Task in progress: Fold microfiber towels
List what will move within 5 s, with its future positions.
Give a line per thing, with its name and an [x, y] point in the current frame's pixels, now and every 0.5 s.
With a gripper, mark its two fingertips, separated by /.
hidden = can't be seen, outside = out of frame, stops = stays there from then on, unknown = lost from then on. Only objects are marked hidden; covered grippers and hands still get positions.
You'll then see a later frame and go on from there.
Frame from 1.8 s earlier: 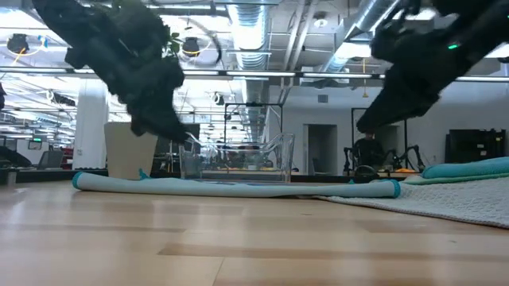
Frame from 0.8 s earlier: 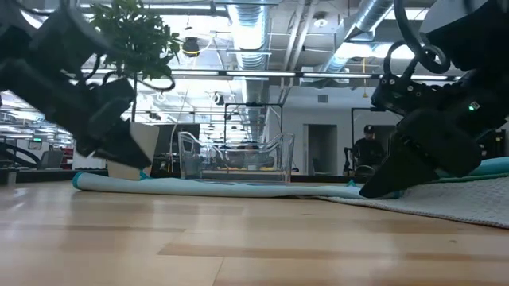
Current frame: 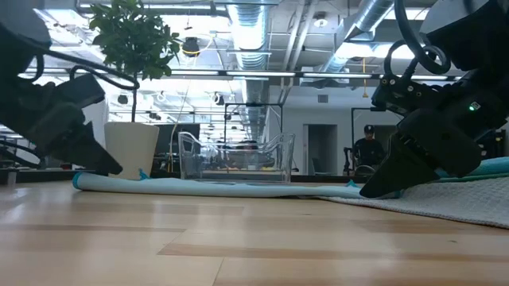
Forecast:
light blue towel with teal trim: [236, 188] [237, 188] [237, 188] [232, 189] [230, 189] [230, 189] [230, 189] [230, 189] [230, 189] [230, 189] [226, 186]
robot's left gripper: [118, 171]/[119, 171] [104, 182]/[103, 184] [105, 192]/[105, 195] [88, 188]/[85, 190] [86, 175]/[83, 175] [132, 97]/[133, 93] [164, 117]/[166, 116] [173, 144]/[175, 144] [173, 145]/[175, 145] stops
robot's right gripper: [362, 197]/[364, 194] [362, 197]/[364, 195] [362, 197]/[364, 195] [363, 197]/[365, 195] [363, 198]/[365, 195] [363, 198]/[365, 195] [359, 150]/[359, 151] [388, 193]/[379, 183] [388, 201]/[382, 193] [385, 196]/[381, 192] [368, 172]/[366, 168]

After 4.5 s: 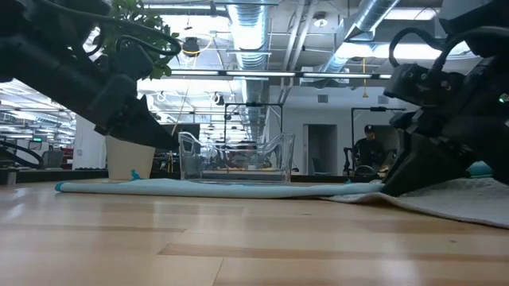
light blue towel with teal trim: [230, 189] [226, 186] [222, 183] [218, 180] [196, 182] [186, 184] [184, 184] [182, 184] [180, 185] [177, 188] [177, 188]
robot's right gripper: [385, 196]/[381, 192] [368, 172]/[366, 168] [306, 143]/[305, 142] [273, 115]/[272, 115] [238, 132]/[238, 132] [219, 144]/[219, 143] [228, 122]/[230, 121] [205, 144]/[206, 144] [189, 153]/[190, 152] [183, 178]/[185, 177] [177, 179]/[183, 175]

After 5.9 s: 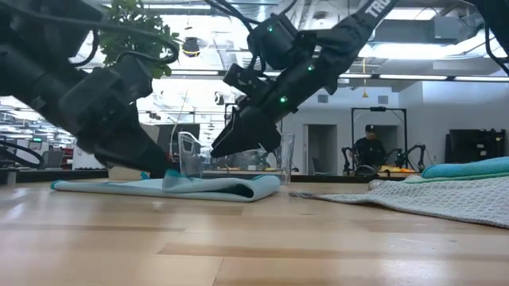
light blue towel with teal trim: [177, 188] [177, 188] [177, 188] [178, 188] [180, 188] [186, 188] stops
robot's left gripper: [170, 174]/[171, 170] [173, 169]/[174, 167] [168, 175]/[170, 173] [167, 176]/[169, 174] [165, 178]/[167, 177] [162, 182]/[164, 181] [158, 186]/[159, 186] [158, 186]/[160, 185] [167, 162]/[169, 161] [140, 114]/[142, 110] [111, 151]/[115, 150]
robot's right gripper: [212, 156]/[213, 147] [195, 169]/[197, 162] [196, 176]/[198, 169] [197, 185]/[199, 179] [200, 185]/[200, 184] [207, 185]/[207, 184] [216, 172]/[216, 171] [215, 179]/[216, 177] [227, 134]/[229, 133] [214, 113]/[216, 115] [174, 175]/[176, 175]

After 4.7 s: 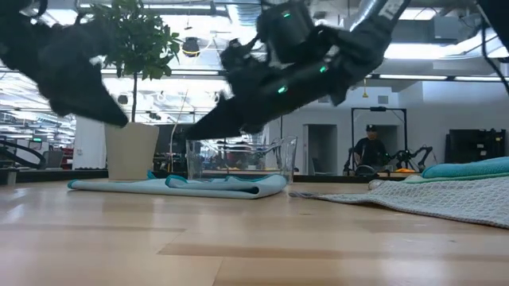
light blue towel with teal trim: [187, 187] [187, 188] [187, 188] [187, 188] [187, 188] [186, 187] [192, 184] [201, 178] [205, 178] stops
robot's left gripper: [124, 127]/[127, 124] [106, 164]/[111, 165] [84, 167]/[93, 167] [70, 183]/[84, 181] [78, 189]/[88, 188] [85, 188]/[85, 188] [122, 160]/[122, 160] [174, 136]/[174, 136] [191, 137]/[191, 137] [209, 148]/[209, 148] [210, 145]/[210, 145]
robot's right gripper: [185, 139]/[188, 140] [177, 187]/[180, 186] [177, 193]/[179, 192] [177, 193]/[179, 193] [177, 194]/[180, 193] [177, 193]/[179, 192] [175, 192]/[177, 192] [174, 193]/[176, 192] [171, 192]/[173, 192] [174, 187]/[176, 186] [207, 155]/[208, 156]

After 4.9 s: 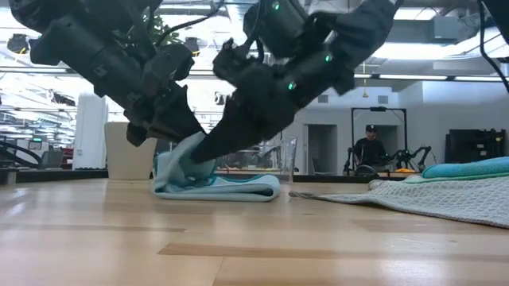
light blue towel with teal trim: [208, 178] [211, 175] [210, 176] [212, 184] [212, 184] [212, 184] [220, 184] [237, 184] [237, 184] [238, 185] [211, 184]
robot's left gripper: [210, 146]/[210, 146] [221, 134]/[221, 134] [231, 139]/[231, 139] [251, 159]/[251, 159] [253, 156]/[258, 152] [224, 103]/[230, 95] [197, 169]/[199, 168] [203, 179]/[204, 179] [211, 173]/[211, 173] [218, 145]/[218, 145] [187, 52]/[187, 52]
robot's right gripper: [192, 159]/[194, 160] [249, 165]/[250, 165] [243, 197]/[243, 196] [244, 199]/[244, 198] [244, 199]/[244, 199] [244, 200]/[244, 199] [249, 193]/[249, 192] [291, 177]/[291, 175] [268, 164]/[268, 163] [270, 161]/[270, 160] [263, 189]/[264, 188]

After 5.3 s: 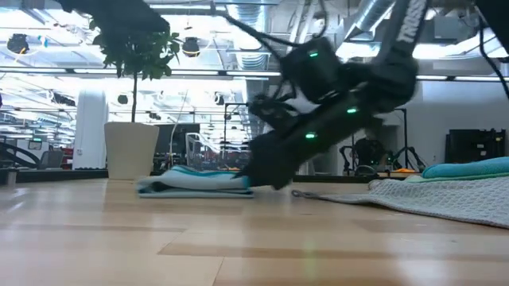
light blue towel with teal trim: [196, 183] [97, 181] [86, 180] stops
turquoise towel: [469, 168] [469, 168] [469, 168] [469, 168] [469, 168] [469, 168] [463, 160] [446, 147] [434, 157] [430, 161] [430, 161]
robot's left gripper: [169, 27]/[169, 27] [158, 16]/[158, 16] [160, 6]/[161, 5] [190, 38]/[192, 25] [260, 60]/[260, 43] [272, 55]/[272, 37] [271, 55]/[270, 38] [275, 46]/[272, 24] [316, 67]/[312, 53] [333, 76]/[322, 84] [346, 83]/[331, 96]
robot's right gripper: [228, 191]/[230, 190] [135, 183]/[138, 182] [176, 110]/[177, 110] [401, 118]/[402, 120] outside outside outside [362, 103]/[363, 105] [322, 88]/[322, 90] [322, 86]/[322, 88] [326, 81]/[326, 84]

